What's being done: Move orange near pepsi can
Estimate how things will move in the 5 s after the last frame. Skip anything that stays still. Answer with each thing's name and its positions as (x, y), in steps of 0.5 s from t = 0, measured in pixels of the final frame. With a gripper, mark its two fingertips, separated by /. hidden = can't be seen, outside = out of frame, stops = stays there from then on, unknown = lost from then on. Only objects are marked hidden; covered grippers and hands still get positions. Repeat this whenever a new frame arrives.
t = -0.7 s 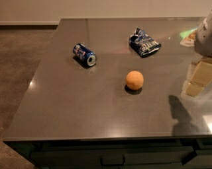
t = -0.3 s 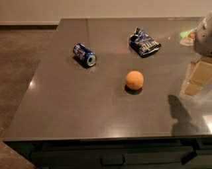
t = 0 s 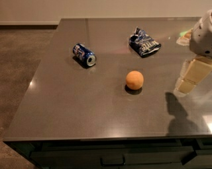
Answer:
orange: (134, 80) (134, 80) (134, 80) (134, 80) (134, 80) (135, 80) (133, 77) (129, 71) (118, 64) (109, 60) (106, 61)
robot gripper: (179, 94)/(177, 42) (161, 96)/(163, 47) (148, 96)/(152, 52) (139, 96)/(144, 56) (135, 96)/(140, 59) (132, 90)/(134, 68) (129, 85)/(131, 69) (125, 78)/(127, 64) (114, 71)/(116, 57) (105, 67)/(108, 53) (102, 67)/(105, 54)

